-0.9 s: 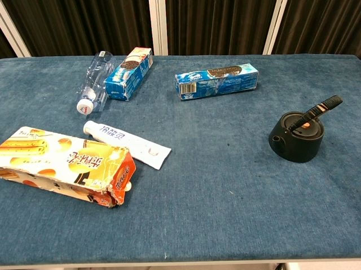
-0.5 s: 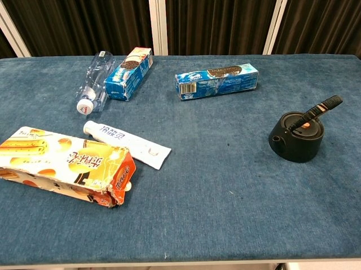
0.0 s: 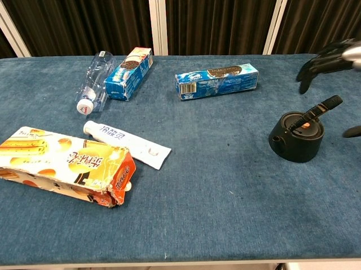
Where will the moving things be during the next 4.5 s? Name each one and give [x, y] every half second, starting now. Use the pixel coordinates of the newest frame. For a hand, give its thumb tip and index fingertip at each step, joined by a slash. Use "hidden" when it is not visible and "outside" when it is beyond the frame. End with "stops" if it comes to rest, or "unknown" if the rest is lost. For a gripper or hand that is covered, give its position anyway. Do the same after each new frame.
black teapot with handle: [300, 133] [300, 133] [300, 133] [300, 136] [300, 137] [309, 117] [313, 106] [309, 103] [300, 101] [290, 98]
five-fingered robot hand: [344, 135]/[302, 92] [330, 139]/[307, 113] [336, 146]/[323, 123] [340, 158]/[340, 135] [331, 157]/[351, 125] [312, 120]/[350, 90] [302, 89]/[350, 71] [293, 80]/[343, 69] [278, 83]/[324, 71] [267, 85]/[309, 73]

